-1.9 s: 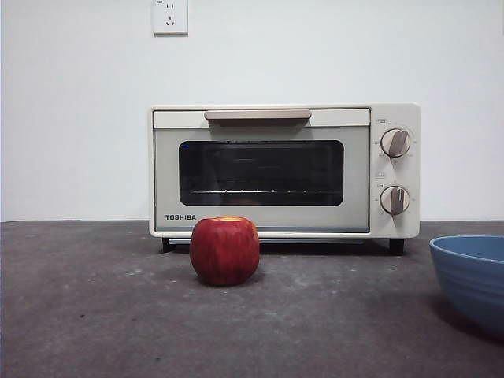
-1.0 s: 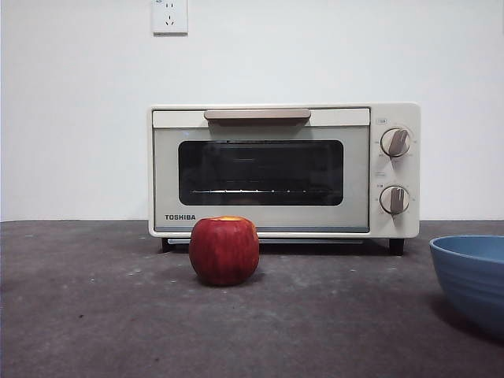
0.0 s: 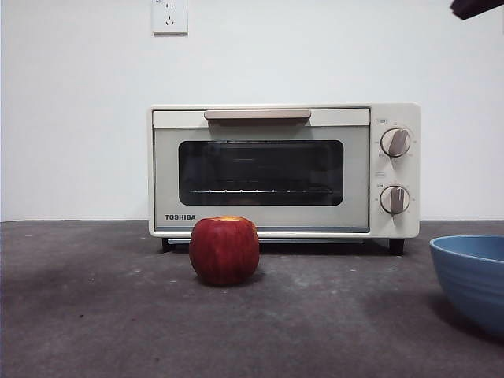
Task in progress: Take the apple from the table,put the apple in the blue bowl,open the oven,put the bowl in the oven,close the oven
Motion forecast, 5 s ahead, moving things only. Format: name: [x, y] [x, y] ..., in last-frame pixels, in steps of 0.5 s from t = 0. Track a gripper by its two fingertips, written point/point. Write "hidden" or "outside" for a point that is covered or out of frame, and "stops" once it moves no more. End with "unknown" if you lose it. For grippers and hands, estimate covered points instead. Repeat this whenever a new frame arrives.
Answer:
red apple: [224, 250] [224, 250] [224, 250] [224, 250] [224, 250] [224, 250] [222, 250] [222, 251] [231, 173] [340, 57] [453, 156]
right gripper: [452, 9]/[460, 18] [438, 16]/[445, 23] [416, 7]/[442, 41] [367, 17]/[411, 67] [282, 91]/[334, 127] [222, 172]/[278, 187] [190, 229]/[251, 229] [187, 251]/[253, 242] [197, 168]/[262, 164] [303, 47]/[378, 47] [409, 154]/[490, 147]

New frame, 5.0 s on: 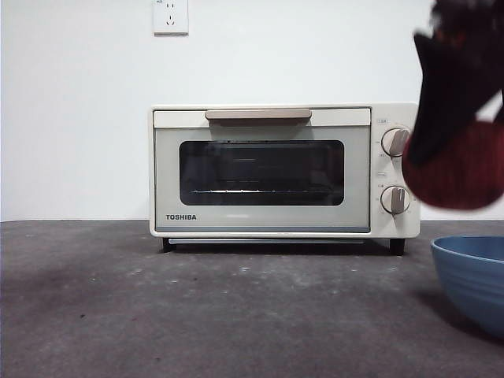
red apple: [457, 162] [490, 225] [495, 232] [501, 262] [493, 265] stops
oven door with glass window: [261, 170] [261, 170] [261, 170] [261, 170] [261, 170] [261, 170] [261, 170] [262, 171] [261, 183] [259, 222] [259, 242]
left gripper: outside outside outside outside [69, 2]/[72, 0] [184, 37]/[188, 33] [228, 98]/[231, 94] [236, 107]/[240, 103] [237, 150]/[242, 146] [229, 183]/[235, 179] [172, 63]/[177, 61]
right gripper: [413, 161]/[495, 154] [449, 221]/[502, 217] [455, 231]/[502, 226] [457, 238]/[502, 234] [446, 109]/[502, 106] outside outside outside outside outside outside

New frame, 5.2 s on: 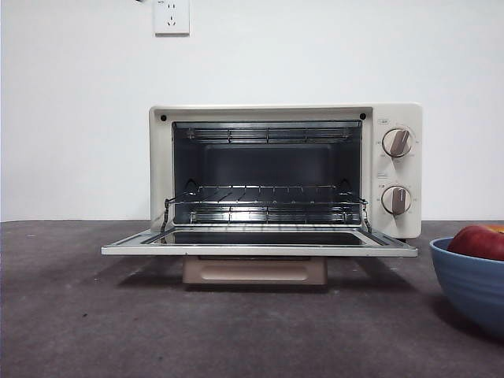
red apple: [493, 265] [493, 265] [488, 263] [460, 227] [377, 110] [308, 130] [278, 157] [276, 160] [266, 162] stops
blue bowl: [502, 285] [502, 285] [497, 285] [470, 249] [366, 130] [300, 145] [276, 171] [273, 173] [267, 175] stops
left gripper: [140, 1]/[144, 0] [59, 15]/[66, 9] outside outside outside outside outside outside outside outside outside
right gripper: outside outside outside outside [416, 126]/[424, 137] [342, 140]/[347, 150] [315, 165]/[318, 176] [307, 166]/[315, 179] [298, 156]/[315, 171] [312, 98]/[332, 108] outside

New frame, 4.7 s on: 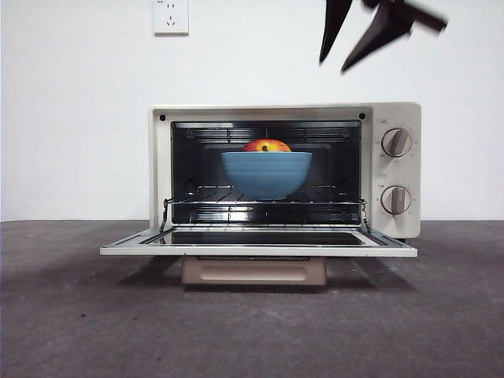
oven door with glass window: [259, 243] [259, 243] [260, 241] [261, 196] [261, 171] stops
left gripper: outside [115, 245]/[119, 239] [124, 259]/[129, 253] [152, 209]/[156, 203] [159, 163]/[161, 159] [140, 136]/[142, 132] [100, 74]/[103, 68] [82, 40]/[86, 34] [80, 36]/[83, 30] [29, 12]/[33, 9] outside
right gripper: [320, 64]/[342, 73] outside outside outside outside outside [408, 19]/[420, 29] [400, 28]/[407, 35] stops

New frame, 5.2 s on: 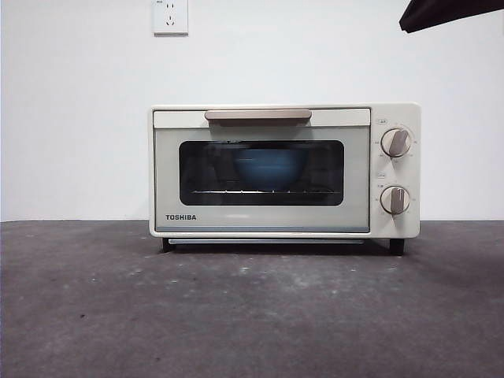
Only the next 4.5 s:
right gripper: [400, 24]/[406, 32] [400, 24]/[406, 32] [399, 24]/[406, 31] [399, 23]/[406, 31] [422, 9]/[428, 17] outside outside outside outside outside

